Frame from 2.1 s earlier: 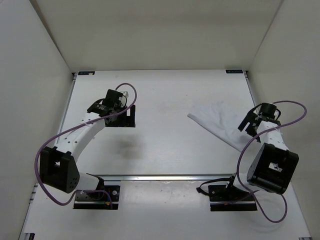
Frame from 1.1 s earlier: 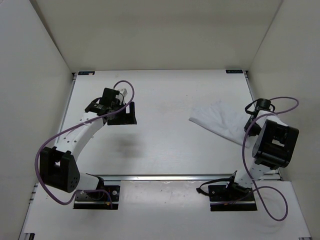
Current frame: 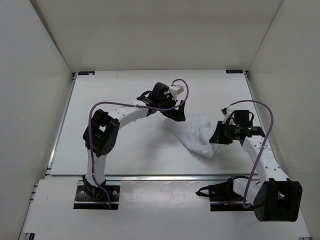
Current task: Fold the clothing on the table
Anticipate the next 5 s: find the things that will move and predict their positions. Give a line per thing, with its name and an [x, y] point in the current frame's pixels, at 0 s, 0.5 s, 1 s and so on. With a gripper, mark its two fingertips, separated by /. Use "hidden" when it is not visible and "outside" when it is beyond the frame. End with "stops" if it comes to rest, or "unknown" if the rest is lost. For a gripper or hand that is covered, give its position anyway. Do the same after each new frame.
white cloth garment: [194, 134] [192, 120] [174, 106] [174, 106] [174, 106] [172, 106] [170, 106] [166, 116] [163, 121] stops
robot's left gripper: [173, 114]/[184, 119] [122, 99]/[136, 97] [121, 102]/[136, 101] [140, 124]/[153, 124] [136, 127]/[149, 123] [147, 124]/[147, 124] [142, 96]/[142, 96] [133, 135]/[133, 135] [135, 143]/[135, 143] stops
robot's right gripper: [210, 141]/[210, 141] [205, 74]/[205, 74] [169, 118]/[181, 115] [203, 110]/[217, 112] [200, 113]/[214, 114] [202, 114]/[216, 115] [200, 113]/[213, 114] [202, 114]/[215, 116] [163, 106]/[176, 104] [145, 104]/[159, 101] [148, 109]/[154, 107]

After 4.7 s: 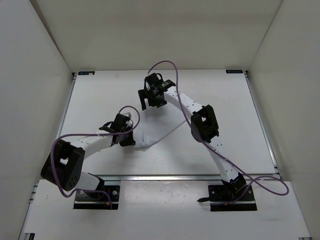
white cloth garment: [162, 122] [161, 122] [161, 122] [159, 123] [159, 123] [159, 123] [160, 119] [171, 127] [178, 130] [181, 129] [180, 125]
robot's left gripper: [134, 144]/[134, 144] [134, 144]/[134, 144] [134, 143]/[134, 143] [138, 147]/[138, 147] [138, 147]/[138, 147] [138, 146]/[138, 146] [139, 143]/[139, 143] [139, 136]/[139, 136] [139, 138]/[139, 138] [149, 134]/[149, 134] [138, 112]/[143, 111]
robot's right gripper: [144, 110]/[157, 107] [154, 108]/[154, 108] [155, 106]/[160, 105] [144, 107]/[155, 105] [144, 108]/[148, 107] [149, 104]/[149, 104] [164, 93]/[164, 93] [209, 132]/[209, 132] [203, 124]/[215, 127] [173, 107]/[184, 102] [184, 111]/[195, 106]

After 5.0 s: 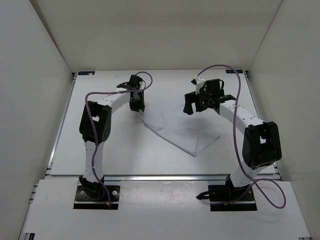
white cloth garment: [180, 125] [179, 125] [178, 125] [173, 123] [171, 122] [171, 121] [171, 122] [171, 122] [171, 121] [174, 119] [170, 77]
robot's left gripper: [138, 112]/[143, 111] [145, 126]/[153, 125] [142, 122]/[144, 121] [134, 110]/[145, 107] [137, 93]/[147, 91] [137, 103]/[146, 101] [133, 105]/[143, 103] [128, 104]/[138, 101] [131, 107]/[137, 106] [142, 103]/[142, 102] [143, 62]/[143, 62]
robot's right gripper: [184, 111]/[195, 106] [194, 117]/[199, 115] [198, 127]/[200, 127] [186, 110]/[194, 107] [181, 97]/[191, 95] [181, 97]/[190, 96] [178, 100]/[185, 99] [177, 100]/[183, 99] [175, 101]/[179, 100] [184, 98]/[185, 98] [193, 63]/[194, 63]

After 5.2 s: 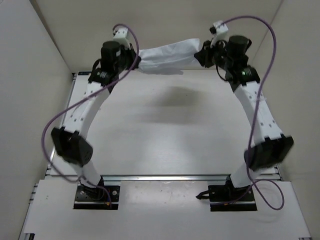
white cloth garment: [167, 58] [165, 136] [172, 84] [172, 88] [170, 90] [173, 90] [169, 140] [174, 145] [172, 145] stops
robot's left gripper: [141, 58]/[142, 58] [135, 124]/[136, 125] [141, 65]/[141, 65] [139, 78]/[140, 77] [143, 56]/[144, 56] [147, 92]/[148, 92] [140, 128]/[141, 128] [147, 136]/[147, 136] [131, 134]/[145, 133] [135, 135]/[141, 134] [132, 149]/[140, 148]
robot's right gripper: [196, 57]/[197, 57] [191, 128]/[192, 128] [194, 67]/[195, 66] [201, 79]/[202, 79] [195, 65]/[196, 65] [200, 101]/[201, 100] [192, 128]/[193, 128] [194, 131]/[195, 130] [192, 132]/[202, 130] [194, 136]/[202, 135] [192, 139]/[196, 139]

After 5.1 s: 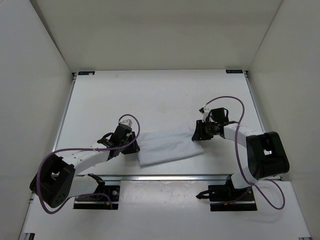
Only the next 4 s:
white cloth garment: [170, 146] [171, 141] [173, 128] [174, 133] [174, 134] [174, 134] [173, 134] [170, 133] [168, 132]
robot's left gripper: [134, 150]/[139, 149] [142, 145]/[142, 145] [154, 135]/[154, 135] [159, 133]/[159, 133] [159, 133]/[159, 133] [159, 134]/[159, 134] [152, 129]/[157, 127] [163, 117]/[164, 117] [156, 113]/[162, 111]
robot's right gripper: [193, 139]/[195, 139] [192, 132]/[192, 132] [174, 115]/[174, 115] [164, 132]/[165, 132] [174, 113]/[180, 111] [172, 141]/[173, 140] [171, 135]/[171, 135] [179, 134]/[179, 134] [185, 124]/[193, 123]

